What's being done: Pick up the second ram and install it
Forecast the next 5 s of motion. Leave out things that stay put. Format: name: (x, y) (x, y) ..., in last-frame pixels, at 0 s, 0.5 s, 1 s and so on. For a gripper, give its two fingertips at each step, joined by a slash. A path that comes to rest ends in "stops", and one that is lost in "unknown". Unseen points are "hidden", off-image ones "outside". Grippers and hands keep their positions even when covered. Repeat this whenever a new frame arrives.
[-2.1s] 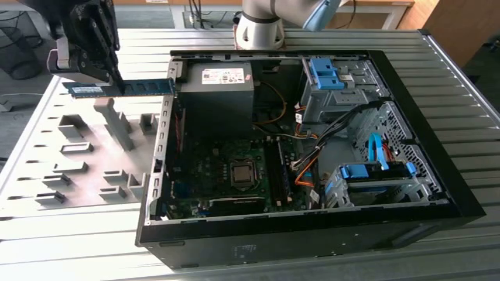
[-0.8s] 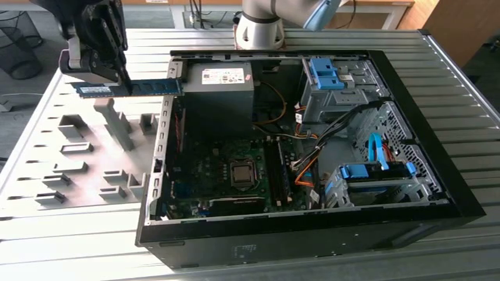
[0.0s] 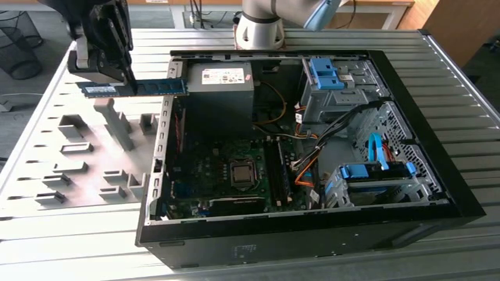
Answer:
blue RAM stick: (133, 87) (136, 87) (139, 87) (143, 87) (146, 87) (149, 87) (152, 87) (155, 87) (159, 87) (162, 87) (166, 87)
gripper: (131, 96)/(130, 98) (134, 96)/(133, 98) (137, 96)/(137, 98) (140, 95)/(140, 98) (144, 95)/(143, 98) (147, 95)/(146, 98) (150, 95)/(149, 98) (153, 95)/(152, 98) (156, 95)/(155, 98) (159, 95)/(158, 98) (162, 95)/(161, 98)

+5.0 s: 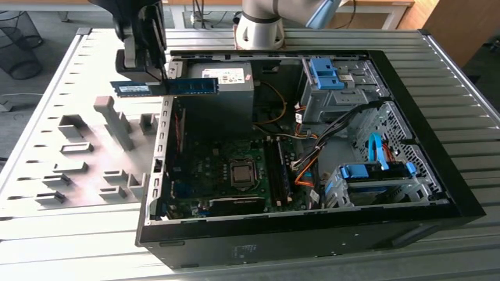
blue RAM stick: (166, 87) (169, 87) (172, 87) (175, 87) (178, 87) (182, 87) (185, 87) (188, 87) (191, 87) (194, 87) (196, 87)
gripper: (162, 95)/(161, 98) (165, 95)/(164, 98) (168, 95)/(168, 97) (171, 95)/(171, 97) (174, 95)/(174, 97) (177, 95)/(177, 97) (180, 95)/(180, 97) (183, 95)/(183, 97) (186, 95)/(186, 97) (189, 95)/(189, 97) (192, 95)/(192, 97)

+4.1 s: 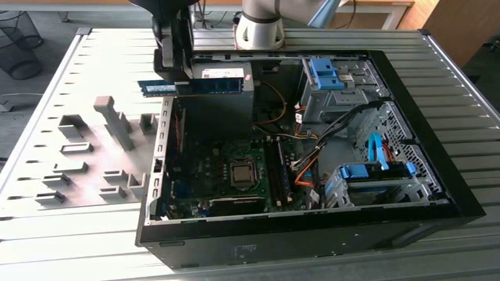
blue RAM stick: (191, 87) (194, 87) (197, 87) (200, 87) (203, 87) (206, 87) (209, 87) (212, 87) stops
gripper: (187, 95)/(187, 97) (190, 95)/(190, 97) (193, 95)/(192, 97) (196, 95)/(195, 97) (199, 95)/(198, 97) (201, 95)/(201, 97) (204, 95)/(204, 97) (207, 95)/(207, 97) stops

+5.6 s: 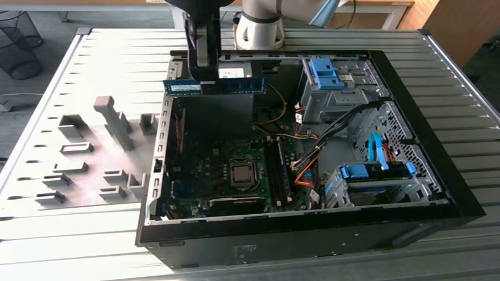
blue RAM stick: (215, 87) (218, 87) (223, 87) (231, 87) (234, 87) (235, 86) (237, 86) (242, 86) (242, 86) (245, 86) (248, 86)
gripper: (210, 95)/(210, 97) (212, 95)/(212, 97) (216, 95)/(216, 97) (229, 94)/(229, 96) (229, 94)/(229, 96) (229, 94)/(229, 96) (232, 94)/(232, 96) (235, 94)/(236, 96) (236, 94)/(236, 96) (237, 94)/(237, 96) (241, 94)/(241, 96)

